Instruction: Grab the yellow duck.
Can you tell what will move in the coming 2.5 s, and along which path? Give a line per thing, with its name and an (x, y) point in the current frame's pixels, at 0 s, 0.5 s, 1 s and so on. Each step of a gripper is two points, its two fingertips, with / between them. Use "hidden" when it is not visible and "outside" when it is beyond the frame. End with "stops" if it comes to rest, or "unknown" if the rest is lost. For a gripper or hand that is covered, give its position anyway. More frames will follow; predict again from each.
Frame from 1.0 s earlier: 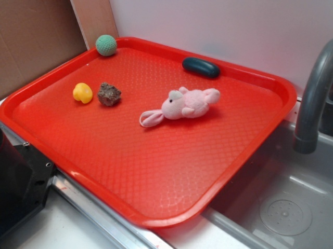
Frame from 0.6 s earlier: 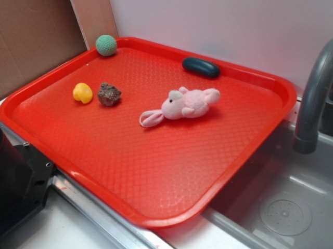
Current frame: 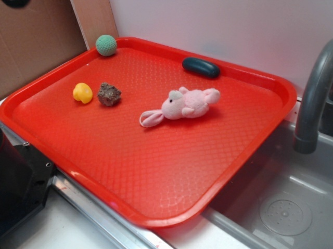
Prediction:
yellow rubber duck: (83, 93) (83, 93) (83, 93) (82, 90) (79, 77) (75, 64)
robot's right gripper: outside/(27, 8) (60, 42)/(57, 62) (85, 77)/(79, 99) (83, 91)/(80, 112) (79, 99)/(77, 113) (75, 83)/(71, 97)

